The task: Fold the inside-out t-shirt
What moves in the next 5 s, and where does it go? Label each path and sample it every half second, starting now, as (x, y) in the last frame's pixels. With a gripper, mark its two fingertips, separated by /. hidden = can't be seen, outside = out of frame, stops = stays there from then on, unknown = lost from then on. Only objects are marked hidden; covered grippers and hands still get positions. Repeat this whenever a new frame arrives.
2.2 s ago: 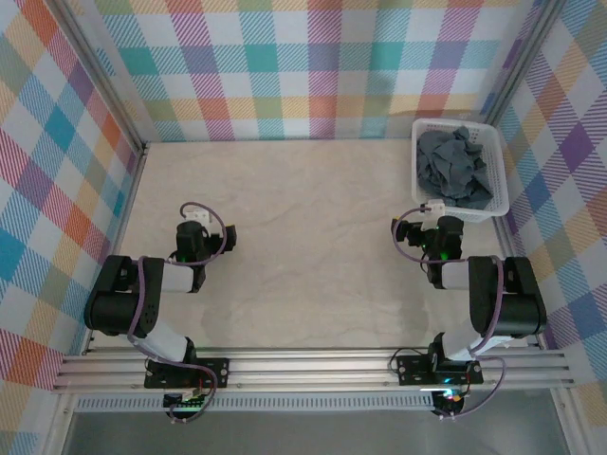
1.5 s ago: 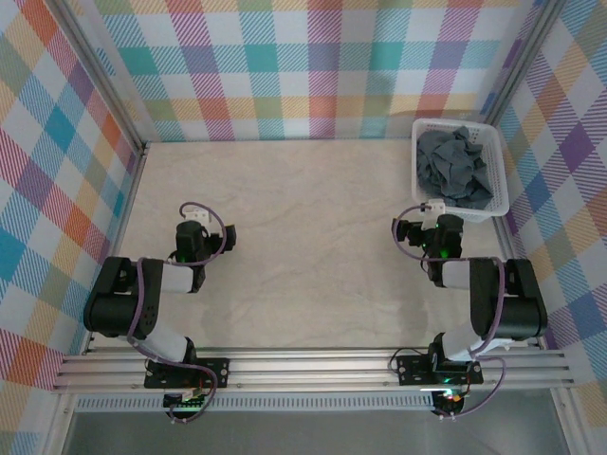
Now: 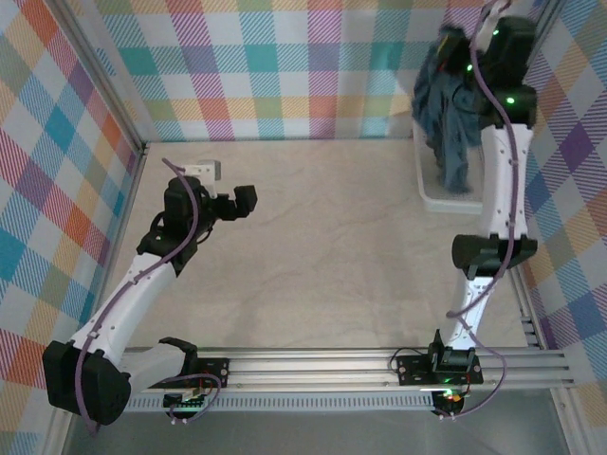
blue-grey t-shirt: (448, 106) (367, 130) (313, 221) (315, 221) (313, 225) (307, 229) (305, 226) (306, 198) (306, 168) (308, 173) (323, 158)
robot's left gripper: (218, 188)/(251, 188) (216, 188)/(250, 187) (237, 207)/(265, 202) (302, 213)/(327, 212) (279, 206)/(306, 220) (284, 198)/(313, 206) (317, 221)/(317, 221) (277, 120)/(278, 120) (203, 105)/(204, 105) (184, 121)/(185, 120) (117, 96)/(117, 96)
robot's right gripper: (448, 45)/(448, 45) (412, 68)/(414, 70) (387, 212)/(401, 222) (382, 204)/(382, 204) (301, 168)/(305, 169) (363, 195)/(386, 204) (376, 235)/(376, 235) (394, 161)/(394, 161) (458, 133)/(458, 133) (455, 127)/(455, 127) (564, 108)/(564, 108)

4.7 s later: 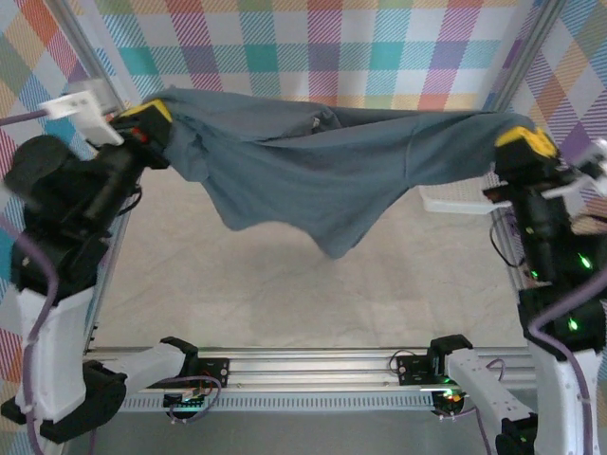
blue-grey t-shirt: (321, 156) (316, 174) (288, 218) (275, 229) (277, 228) (285, 224) stops
robot's left gripper: (159, 102)/(159, 102) (154, 84)/(155, 83) (191, 187)/(211, 170) (251, 177)/(277, 186) (259, 218)/(276, 244) (295, 248)/(306, 272) (301, 246)/(312, 270) (300, 243)/(312, 268) (301, 243)/(313, 267) (308, 239)/(321, 263) (331, 252)/(345, 271)
robot's right gripper: (513, 117)/(513, 117) (503, 52)/(503, 52) (383, 91)/(404, 94) (348, 180)/(367, 183) (337, 278)/(337, 278) (366, 245)/(370, 246) (377, 263)/(387, 269) (370, 257)/(379, 264) (373, 257)/(379, 263) (365, 254)/(365, 254) (364, 242)/(364, 242)

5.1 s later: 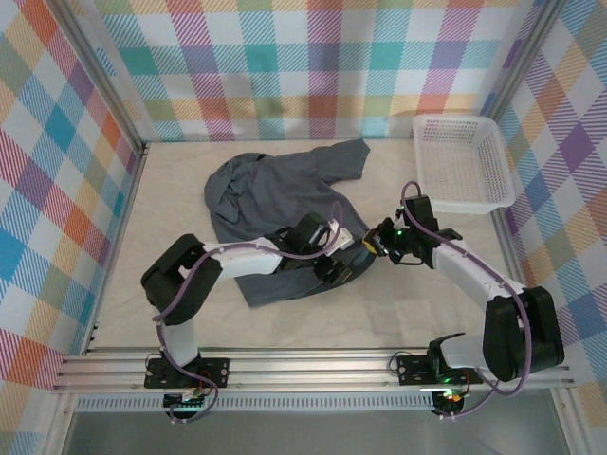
blue-grey t-shirt: (285, 223) (288, 219) (293, 221) (303, 215) (307, 210) (309, 208) (317, 201) (328, 192) (335, 187) (341, 183) (341, 185)
robot's left gripper: (332, 252)/(347, 271) (282, 230)/(298, 242) (302, 231)/(302, 231) (306, 199)/(307, 199) (316, 179)/(316, 179) (351, 136)/(351, 136) (370, 120)/(370, 120) (396, 124)/(396, 124) (377, 127)/(377, 127) (365, 134)/(365, 135) (369, 140)/(370, 141)
robot's right gripper: (364, 242)/(365, 242) (376, 234)/(376, 235) (354, 228)/(372, 234) (310, 234)/(311, 234) (314, 192)/(315, 191) (303, 216)/(303, 216) (290, 199)/(291, 199) (282, 199)/(282, 199) (299, 184)/(299, 184) (315, 206)/(315, 206) (313, 221)/(338, 220)

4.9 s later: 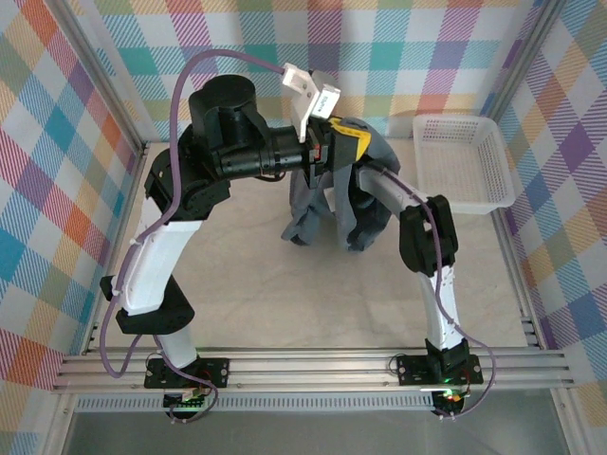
blue-grey t-shirt: (341, 183) (338, 194) (335, 205) (340, 220) (337, 224) (315, 225) (297, 228) (298, 236) (301, 246) stops
robot's left gripper: (369, 137)/(369, 138) (375, 143)/(376, 143) (293, 109)/(293, 109) (265, 221)/(268, 220) (296, 177)/(316, 176) (300, 172)/(300, 172) (298, 172)/(299, 171) (281, 174)/(282, 174) (252, 205)/(269, 201) (271, 216)/(288, 216) (282, 212)/(282, 212)
robot's right gripper: (312, 206)/(334, 205) (319, 235)/(338, 231) (324, 243)/(325, 243) (343, 172)/(344, 172) (340, 163)/(340, 164) (349, 189)/(349, 189) (330, 233)/(345, 231) (304, 212)/(304, 212) (314, 205)/(315, 205) (311, 203)/(311, 203) (323, 210)/(324, 210)

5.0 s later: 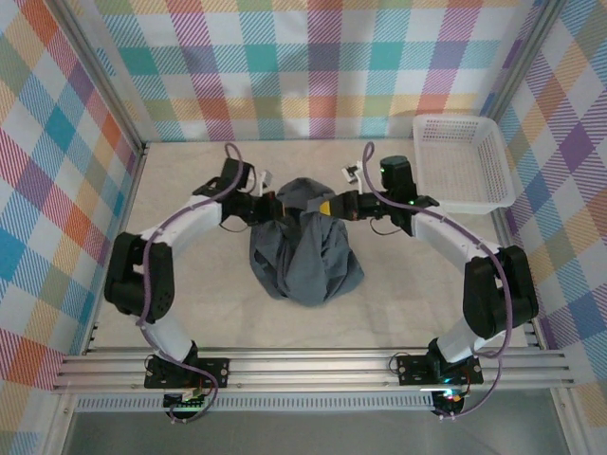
blue-grey t-shirt: (303, 246) (301, 245) (301, 246) (301, 248) (304, 243) (309, 242) (308, 244) (307, 246) (305, 235) (303, 220) (301, 206)
robot's left gripper: (282, 213)/(283, 213) (279, 198)/(279, 198) (278, 201)/(278, 201) (271, 205)/(271, 205) (261, 202)/(273, 200) (270, 216)/(280, 213) (271, 219)/(277, 217) (276, 192)/(276, 192) (273, 188)/(273, 188) (249, 174)/(249, 174) (234, 135)/(234, 135)
robot's right gripper: (323, 209)/(323, 209) (333, 226)/(346, 225) (299, 228)/(312, 218) (311, 217)/(311, 217) (315, 179)/(315, 179) (314, 182)/(314, 182) (314, 183)/(314, 183) (312, 217)/(325, 213) (311, 214)/(328, 211) (328, 215)/(338, 214) (348, 143)/(353, 143)

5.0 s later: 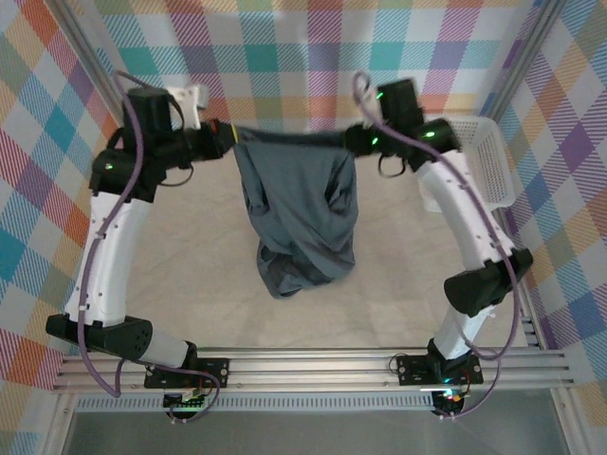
blue-grey t-shirt: (301, 206) (300, 221) (300, 237) (294, 245) (290, 244) (290, 243) (290, 244) (295, 236) (293, 236) (289, 239) (288, 239)
robot's left gripper: (233, 133)/(233, 133) (234, 100)/(234, 100) (326, 159)/(326, 159) (321, 175)/(321, 175) (301, 165)/(302, 165) (262, 199)/(276, 199) (270, 225)/(290, 224) (291, 195)/(292, 195) (287, 193)/(288, 193) (283, 188)/(284, 188) (253, 187)/(265, 185)
robot's right gripper: (349, 140)/(354, 139) (356, 131)/(357, 131) (358, 197)/(371, 199) (306, 216)/(327, 212) (308, 210)/(308, 210) (317, 199)/(317, 199) (315, 204)/(315, 204) (344, 190)/(344, 190) (331, 198)/(342, 194) (296, 212)/(301, 208) (306, 191)/(306, 191)

